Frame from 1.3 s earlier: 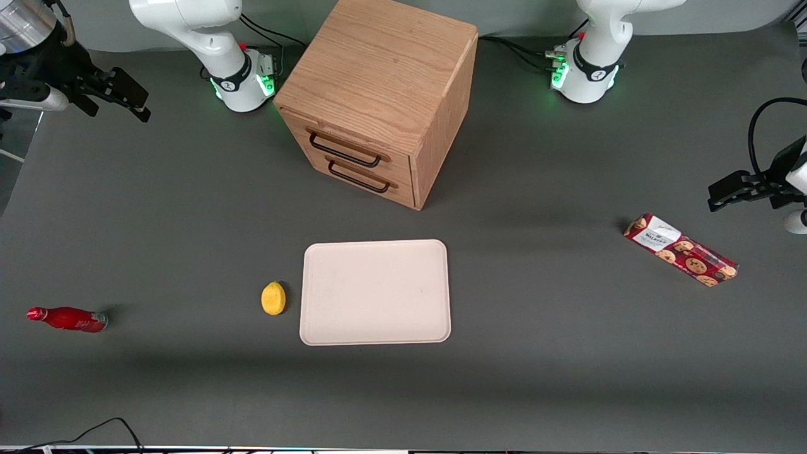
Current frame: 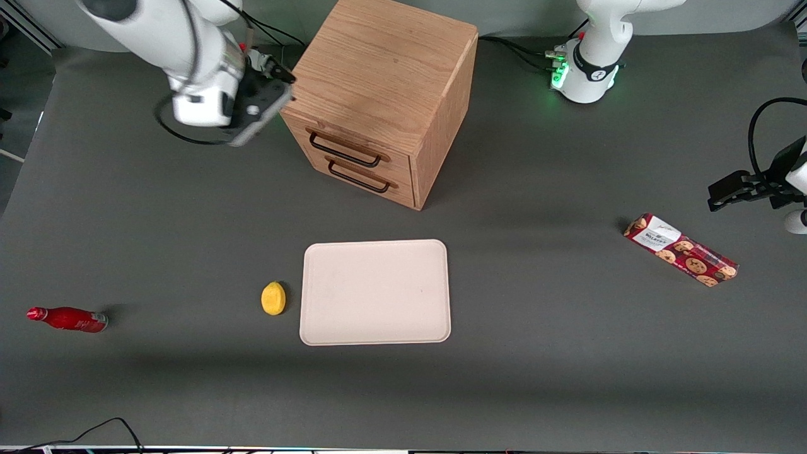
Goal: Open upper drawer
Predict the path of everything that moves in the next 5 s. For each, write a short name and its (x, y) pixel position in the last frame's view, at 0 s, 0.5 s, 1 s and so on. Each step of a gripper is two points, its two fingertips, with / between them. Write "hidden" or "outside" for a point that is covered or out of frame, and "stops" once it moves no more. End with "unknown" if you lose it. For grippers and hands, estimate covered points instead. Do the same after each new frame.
wooden upper drawer with black handle: (369, 105) (369, 105) (369, 105) (369, 105) (369, 105) (369, 105) (367, 110) (361, 121) (356, 131) (349, 143) (343, 155)
gripper: (255, 129)/(289, 99) (298, 163)/(322, 128) (308, 177)/(331, 145) (323, 173)/(345, 141) (325, 179)/(347, 148) (327, 184)/(350, 154) (326, 187)/(348, 158) (317, 205)/(340, 176) (309, 217)/(333, 188) (291, 228)/(314, 200) (285, 235)/(308, 206)

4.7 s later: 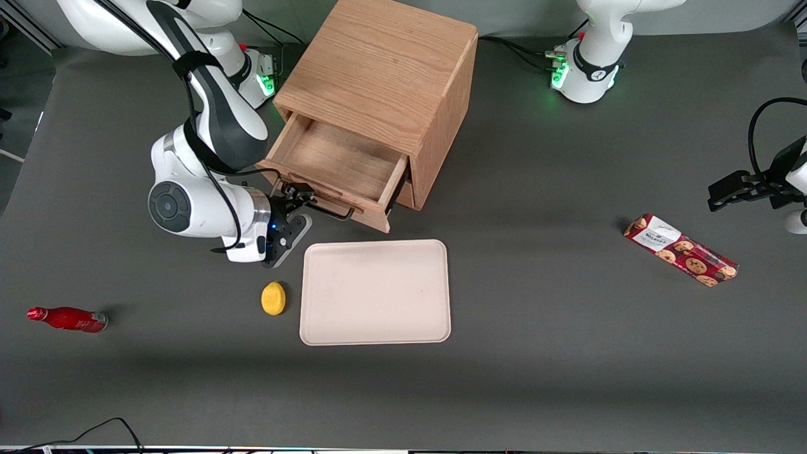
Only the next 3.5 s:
wooden upper drawer with black handle: (345, 149) (340, 160) (334, 170) (327, 183) stops
gripper: (290, 231)/(313, 202) (276, 240)/(298, 211) (265, 253)/(288, 222) (252, 265)/(274, 233) (244, 271)/(267, 238) (216, 249)/(247, 216) (155, 140)/(204, 125) (109, 109)/(155, 105)

